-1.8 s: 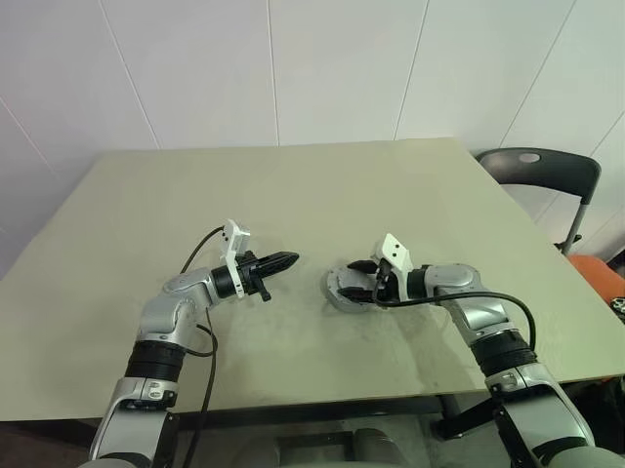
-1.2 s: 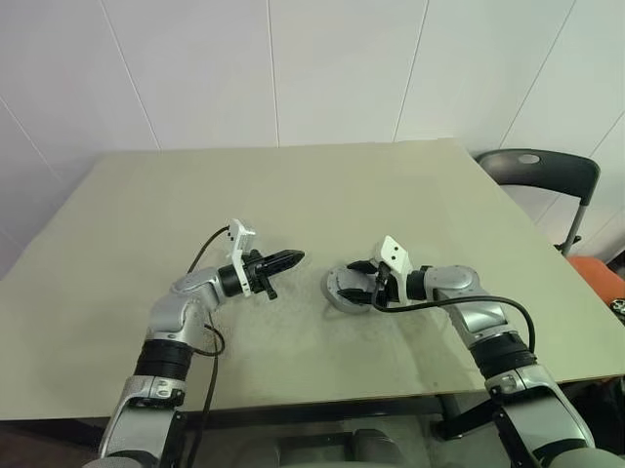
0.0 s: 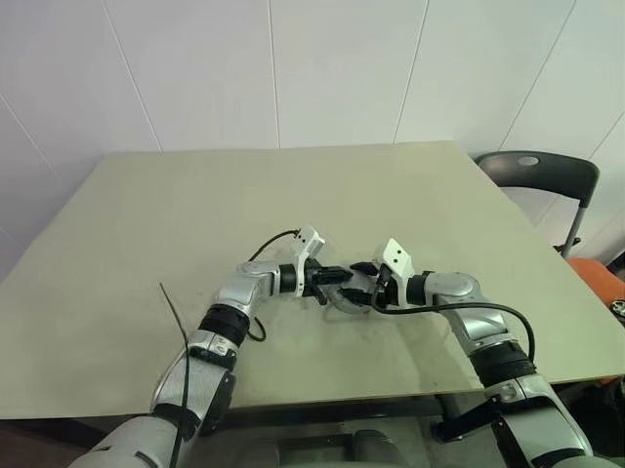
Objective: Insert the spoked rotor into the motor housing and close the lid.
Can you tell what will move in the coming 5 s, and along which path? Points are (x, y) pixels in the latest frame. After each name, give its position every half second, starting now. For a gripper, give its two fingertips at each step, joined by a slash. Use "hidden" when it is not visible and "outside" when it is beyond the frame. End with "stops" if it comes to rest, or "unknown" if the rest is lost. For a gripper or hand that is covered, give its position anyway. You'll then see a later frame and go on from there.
left gripper: (353, 274)/(351, 276) (356, 276)/(355, 280) (355, 283)/(353, 286) (357, 282)/(355, 285) (357, 282)/(355, 285) (357, 281)/(355, 284) (357, 280)/(355, 283) (357, 279)/(355, 283) (349, 279)/(347, 283) (338, 279)/(336, 282) (333, 278)/(331, 281)
right gripper: (350, 266)/(338, 291) (350, 267)/(338, 292) (351, 268)/(339, 292) (352, 270)/(340, 293) (355, 268)/(339, 295) (366, 265)/(349, 290) (374, 279)/(362, 295) (375, 302)/(374, 308) (370, 307)/(373, 310) (363, 301)/(367, 305) (355, 295)/(361, 300)

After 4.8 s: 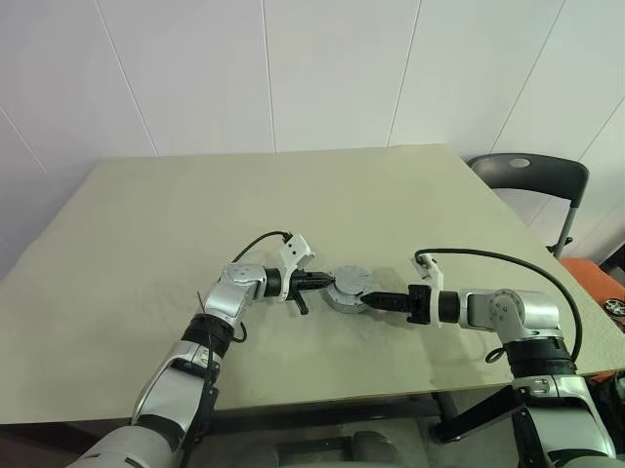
gray round lid: (351, 286) (347, 284) (343, 282) (341, 280) (340, 278) (338, 276) (338, 273) (338, 270) (344, 265) (346, 271) (348, 277)
gray motor housing: (350, 291) (346, 289) (343, 287) (341, 285) (340, 282) (338, 280) (338, 277) (338, 274) (344, 271) (346, 275) (348, 281)
left gripper: (335, 279)/(333, 282) (331, 277)/(329, 281) (326, 276)/(325, 280) (325, 277)/(323, 281) (327, 276)/(325, 279) (323, 267)/(321, 270) (309, 257)/(307, 260) (294, 248)/(292, 251) (285, 246)/(283, 248) (286, 244)/(284, 247) (290, 243)/(288, 246)
right gripper: (359, 298)/(364, 302) (350, 291)/(356, 297) (340, 283)/(347, 293) (338, 276)/(345, 289) (340, 269)/(346, 287) (338, 265)/(344, 284) (339, 260)/(344, 279) (340, 255)/(345, 275) (344, 247)/(349, 268) (348, 252)/(350, 273) (352, 260)/(353, 279)

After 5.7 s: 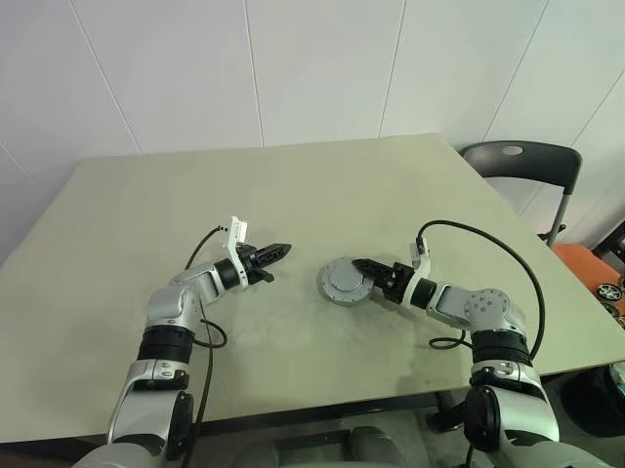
gray round lid: (347, 279) (346, 278) (346, 276) (346, 277) (346, 278) (345, 277) (345, 271) (341, 265) (338, 239) (336, 233) (334, 232)
gray motor housing: (347, 283) (346, 282) (346, 281) (346, 281) (346, 282) (345, 281) (345, 277) (341, 271) (338, 245) (336, 239) (334, 238)
left gripper: (291, 246)/(289, 249) (291, 246)/(289, 249) (290, 247)/(288, 250) (291, 249)/(289, 252) (292, 251)/(290, 254) (292, 252)/(290, 254) (291, 252)/(289, 254) (299, 253)/(297, 255) (300, 247)/(298, 250) (290, 222)/(289, 227) (290, 216)/(289, 226)
right gripper: (352, 261)/(353, 281) (354, 259)/(355, 279) (357, 256)/(358, 277) (356, 257)/(357, 278) (354, 259)/(356, 279) (353, 259)/(355, 279) (355, 256)/(356, 277) (353, 252)/(353, 271) (350, 224)/(350, 245) (348, 217)/(348, 238) (345, 216)/(346, 238)

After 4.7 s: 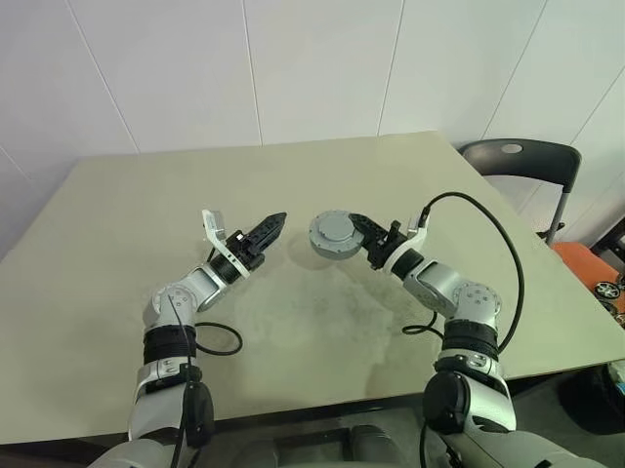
left gripper: (286, 213)/(285, 217) (292, 218)/(291, 231) (311, 225)/(309, 238) (316, 222)/(313, 239) (321, 222)/(316, 243) (339, 237)/(329, 258) (334, 224)/(326, 246) (341, 224)/(333, 245) (337, 224)/(329, 245) stops

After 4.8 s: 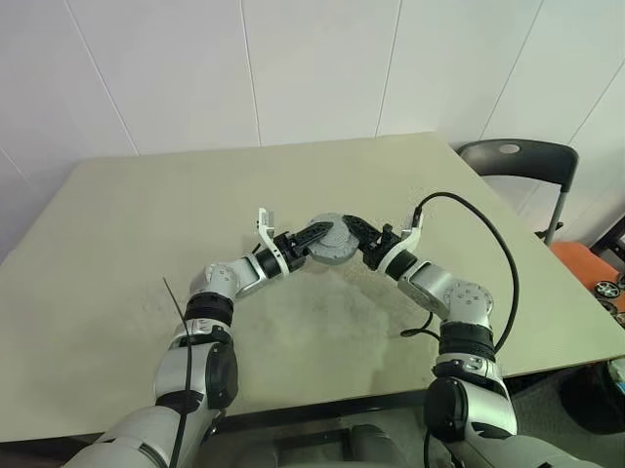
gray round lid: (333, 236) (336, 241) (338, 245) (333, 240) (315, 227) (273, 207) (223, 211) (182, 224) (155, 249) (159, 254) (158, 255)
gray motor housing: (333, 241) (336, 244) (338, 247) (333, 243) (315, 230) (274, 210) (224, 214) (183, 227) (157, 253) (160, 256) (159, 258)
left gripper: (333, 223)/(325, 244) (336, 227)/(328, 246) (338, 229)/(330, 249) (332, 224)/(325, 244) (312, 211)/(306, 231) (268, 191)/(266, 211) (217, 195)/(220, 214) (176, 210)/(183, 228) (150, 235)/(158, 253) (154, 239)/(161, 256) (153, 242)/(159, 259)
right gripper: (342, 216)/(343, 240) (341, 218)/(344, 244) (340, 219)/(346, 247) (340, 218)/(345, 244) (339, 220)/(343, 241) (334, 231)/(339, 249) (331, 233)/(337, 252) (329, 237)/(335, 255) (327, 242)/(334, 259) stops

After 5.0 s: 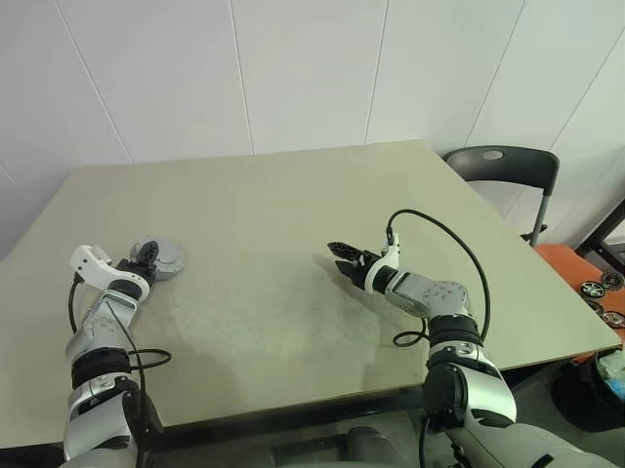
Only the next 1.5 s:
gray round lid: (158, 255) (146, 264) stops
gray motor housing: (159, 258) (147, 268) stops
left gripper: (153, 242)/(159, 259) (149, 251)/(147, 280) (42, 255)/(34, 291) (177, 210)/(156, 216)
right gripper: (327, 244)/(335, 261) (326, 245)/(334, 262) (323, 246)/(331, 263) (329, 229)/(332, 232)

